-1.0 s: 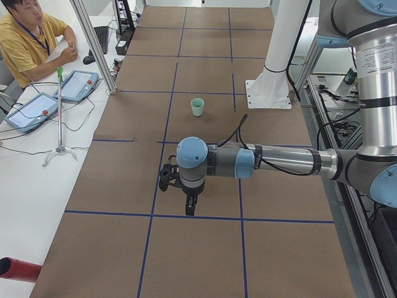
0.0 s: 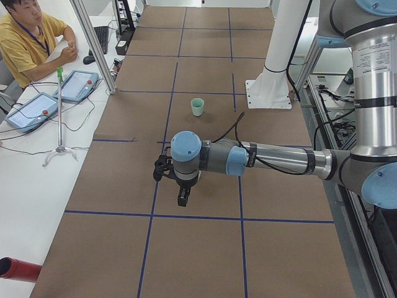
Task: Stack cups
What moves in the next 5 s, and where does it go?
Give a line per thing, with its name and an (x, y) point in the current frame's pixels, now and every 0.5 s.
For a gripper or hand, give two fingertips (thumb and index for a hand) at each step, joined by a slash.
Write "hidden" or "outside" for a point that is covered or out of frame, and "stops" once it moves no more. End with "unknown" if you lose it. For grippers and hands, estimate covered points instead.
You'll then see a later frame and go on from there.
light green cup: (194, 173) (194, 173) (194, 173) (193, 172) (191, 165) (189, 145) (186, 113) (194, 97) (196, 100) (198, 104) (198, 106)
robot gripper: (182, 206)/(184, 201) (184, 198)/(186, 191) (188, 192)/(190, 183) (193, 185)/(193, 177) (193, 176)/(193, 170) (192, 152)/(191, 147) (190, 117)/(188, 113) (198, 99)/(196, 95) (200, 99)/(198, 96) (202, 100)/(199, 97) (199, 108)/(197, 105)
hand on the left: (74, 48)/(78, 52) (74, 48)/(78, 52) (74, 48)/(78, 52) (74, 48)/(78, 51) (73, 48)/(78, 51) (82, 42)/(87, 43) (95, 32)/(100, 30) (76, 37)/(81, 40) (74, 40)/(79, 43) (73, 44)/(77, 47) (72, 46)/(76, 49)

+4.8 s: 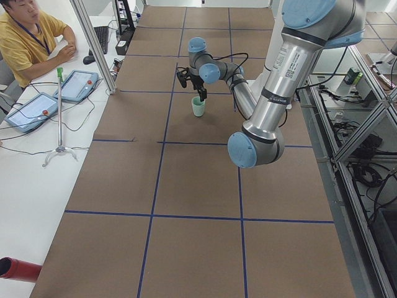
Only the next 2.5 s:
robot gripper: (203, 101)/(200, 97) (195, 117)/(193, 113) (185, 150)/(186, 145) (177, 190)/(180, 184) (180, 213)/(183, 207) (182, 232)/(185, 224)
hand on the right: (69, 45)/(74, 50) (69, 45)/(74, 50) (68, 45)/(72, 50) (67, 44)/(69, 48) (65, 42)/(66, 47) (63, 41)/(63, 45)

